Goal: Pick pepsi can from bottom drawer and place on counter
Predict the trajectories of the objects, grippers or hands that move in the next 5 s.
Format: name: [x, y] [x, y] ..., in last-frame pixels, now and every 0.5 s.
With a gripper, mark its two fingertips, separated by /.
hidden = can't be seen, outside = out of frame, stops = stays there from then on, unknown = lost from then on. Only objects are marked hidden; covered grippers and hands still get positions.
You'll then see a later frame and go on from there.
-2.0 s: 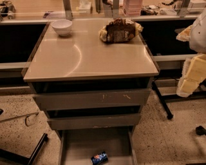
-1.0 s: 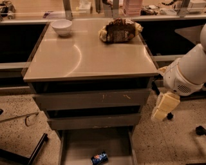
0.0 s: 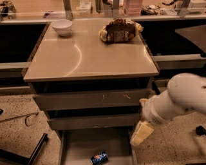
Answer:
gripper with yellow fingers: [133, 144]/[140, 101] [124, 150]/[132, 111] [120, 152]/[128, 115] [116, 160]/[124, 126] [112, 159]/[122, 127] [110, 161]/[119, 130] [106, 164]/[114, 136] [100, 164]/[108, 136] [98, 164]/[103, 136] [97, 164]/[99, 138] [98, 164]/[98, 141]

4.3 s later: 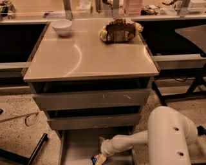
blue pepsi can: [99, 159] [99, 159] [99, 159] [99, 159] [99, 159] [99, 159] [99, 159] [100, 157] [101, 154] [102, 149] [102, 148]
gripper with yellow fingers: [97, 164]/[100, 138] [97, 164]/[99, 140] [98, 164]/[98, 142] [98, 164]/[98, 143] [98, 164]/[98, 142] [98, 164]/[99, 142] [97, 164]/[99, 144] [96, 163]/[98, 148] [95, 159]/[98, 145] [96, 155]/[99, 141] [96, 154]/[99, 140]

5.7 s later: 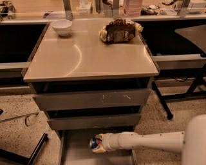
blue pepsi can: [99, 144] [98, 144] [98, 150] [92, 142] [86, 133] [82, 127] [80, 125] [75, 111] [68, 91] [68, 86] [71, 68]
gripper with yellow fingers: [93, 151]/[96, 136] [90, 151]/[94, 135] [90, 159]/[93, 141] [83, 151]/[87, 132] [77, 143]/[80, 123] [71, 137]/[74, 116] [69, 135]/[71, 113] [65, 122]/[66, 99] [59, 104]/[58, 80] [59, 100]/[59, 75] [63, 82]/[60, 57]

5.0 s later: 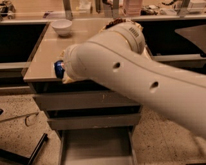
blue pepsi can: [71, 68] [77, 52] [84, 49] [88, 49] [93, 50] [97, 52] [98, 57] [99, 57] [99, 57] [99, 56] [100, 54]
gripper with yellow fingers: [63, 82]/[60, 57] [70, 65]/[67, 41] [76, 59]/[75, 37] [81, 59]/[80, 38] [86, 59]/[86, 39] [89, 60]/[90, 42] [91, 65]/[93, 47] [91, 65]/[93, 47] [91, 64]/[93, 47] [91, 65]/[94, 44] [92, 67]/[97, 35]

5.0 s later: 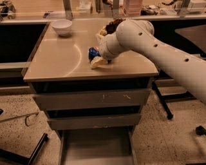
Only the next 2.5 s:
gripper with yellow fingers: [92, 67]/[97, 35] [96, 68]/[100, 32] [107, 71]/[112, 23] [108, 68]/[115, 15] [109, 66]/[118, 7] [110, 64]/[120, 2]

